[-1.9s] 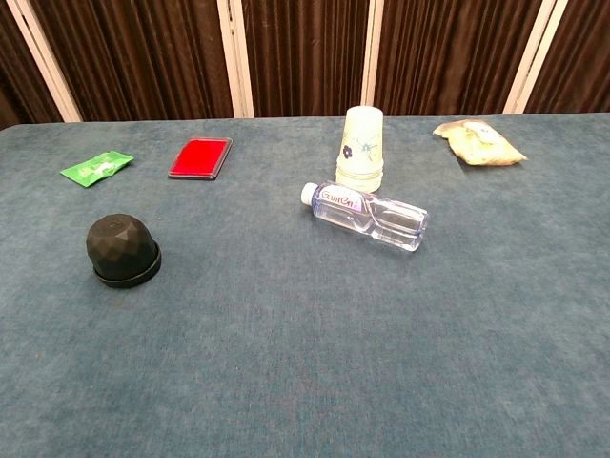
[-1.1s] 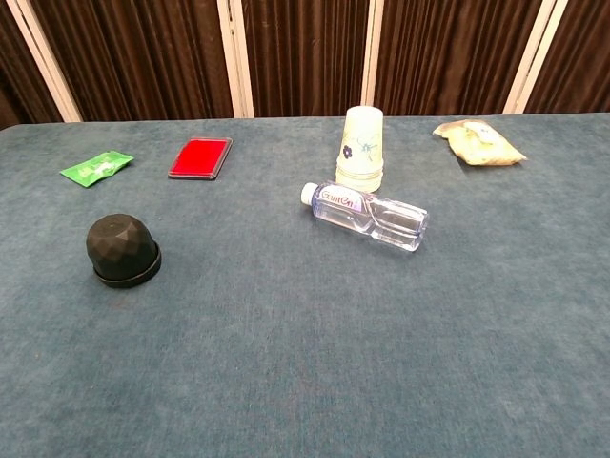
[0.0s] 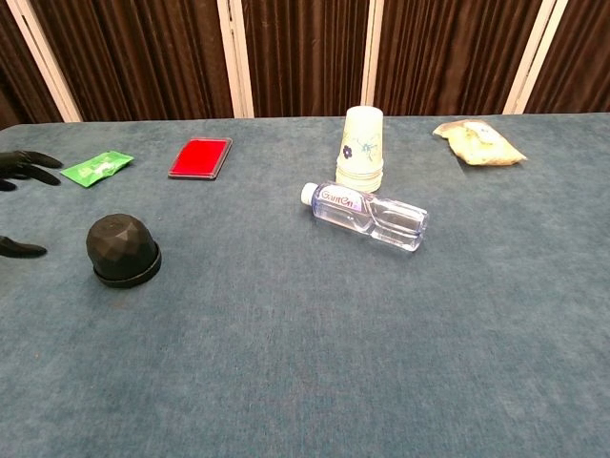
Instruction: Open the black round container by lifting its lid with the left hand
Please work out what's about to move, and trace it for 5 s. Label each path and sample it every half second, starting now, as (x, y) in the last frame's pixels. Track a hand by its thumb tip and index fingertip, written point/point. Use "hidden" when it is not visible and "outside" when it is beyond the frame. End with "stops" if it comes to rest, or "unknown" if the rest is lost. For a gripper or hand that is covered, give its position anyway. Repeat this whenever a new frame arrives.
black faceted dome lid: (121, 247) (121, 247) (121, 247) (119, 247) (118, 247) (116, 248) (118, 243) (109, 224) (131, 115) (142, 121) (167, 117)
black round container base: (128, 263) (128, 263) (128, 263) (126, 263) (125, 264) (124, 264) (127, 260) (119, 240) (140, 129) (152, 135) (193, 141)
left robot hand: (45, 251)/(62, 165) (103, 273)/(114, 190) (130, 281)/(137, 198) (135, 282)/(145, 199) (131, 284)/(144, 201) (126, 285)/(135, 201) (130, 281)/(139, 225) (122, 264)/(132, 206) (139, 169)/(160, 86) (148, 175)/(174, 93) (179, 144)/(172, 100)

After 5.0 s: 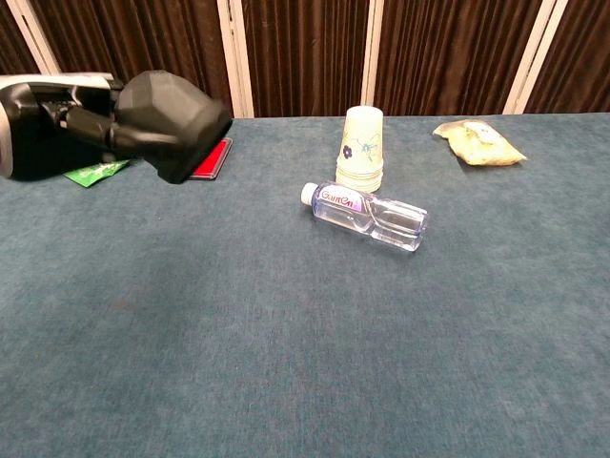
black faceted dome lid: (167, 117) (155, 139) (73, 71) (120, 135) (118, 162) (126, 194) (185, 222) (204, 235) (205, 238) (210, 245) (212, 249)
black round container base: (193, 141) (181, 160) (85, 82) (137, 158) (132, 180) (133, 209) (192, 239) (209, 252) (209, 256) (213, 262) (214, 264)
left robot hand: (179, 144)/(172, 100) (173, 164)/(157, 122) (81, 124)/(107, 42) (132, 179)/(139, 109) (130, 207)/(143, 138) (131, 239)/(152, 172) (189, 265)/(206, 199) (206, 276)/(222, 210) (206, 278)/(227, 214) (206, 278)/(231, 214) (202, 273)/(227, 207)

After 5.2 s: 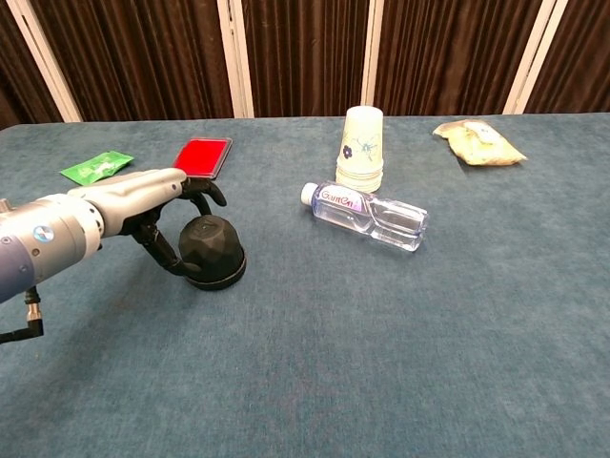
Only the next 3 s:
black faceted dome lid: (212, 249) (216, 248) (250, 225) (308, 239) (305, 258) stops
left robot hand: (200, 270)/(224, 204) (212, 268)/(232, 216) (248, 247)/(265, 192) (308, 259)/(321, 203) (298, 267)/(313, 205) (254, 219)/(283, 117) outside

